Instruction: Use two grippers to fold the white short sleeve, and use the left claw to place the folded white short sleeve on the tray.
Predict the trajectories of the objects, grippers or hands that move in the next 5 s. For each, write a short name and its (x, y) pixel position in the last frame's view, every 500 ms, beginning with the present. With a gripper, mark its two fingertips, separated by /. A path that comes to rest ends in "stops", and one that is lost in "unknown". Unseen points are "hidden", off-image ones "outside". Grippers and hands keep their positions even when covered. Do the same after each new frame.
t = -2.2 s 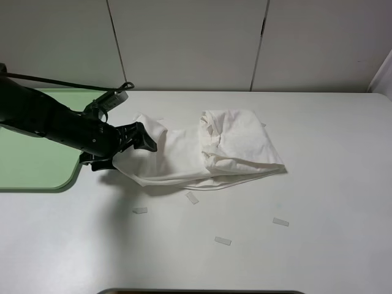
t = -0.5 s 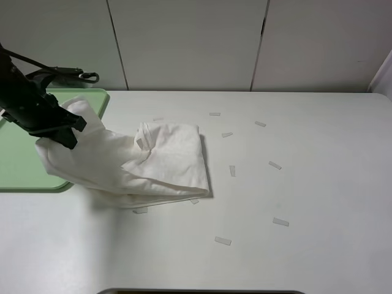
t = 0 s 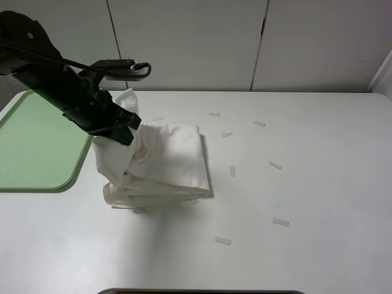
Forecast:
white short-sleeve shirt: (153, 162) (177, 161) (186, 161) (186, 162) (187, 163) (187, 164) (187, 165) (192, 167) stops
left gripper: (130, 144)/(128, 145) (163, 140)/(160, 141) (185, 141)/(182, 141) (181, 139)/(176, 140) (169, 136)/(162, 137) (158, 132)/(148, 135) (162, 159)/(153, 162) (199, 171)/(194, 174) (212, 160)/(200, 159) (224, 147)/(205, 144) (210, 139)/(174, 139)

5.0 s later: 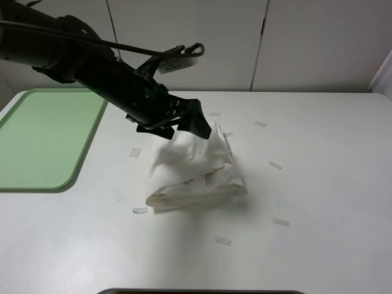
white short-sleeve shirt: (192, 167) (191, 166) (191, 167) (191, 167) (149, 160) (71, 144) (45, 128) (40, 129) (40, 131) (37, 136) (37, 137)
left gripper: (208, 138)/(171, 139) (165, 154)/(132, 166) (167, 163)/(146, 170) (168, 171)/(159, 175) (131, 165)/(128, 166) (59, 144)/(56, 146) (31, 134)/(29, 135) (25, 134)/(23, 135) (26, 128)/(22, 129) (24, 103)/(11, 108) (29, 104)/(20, 108)

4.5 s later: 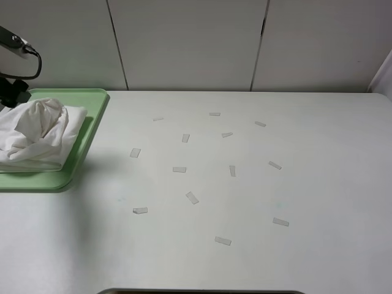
white short-sleeve shirt: (37, 137) (37, 137) (37, 137) (37, 137) (37, 137) (40, 138) (42, 139) stops
left gripper: (24, 102)/(11, 107) (30, 104)/(20, 108) (35, 107)/(29, 109) (32, 100)/(27, 102) (23, 96)/(19, 97) (47, 120)/(43, 122) outside outside outside outside outside

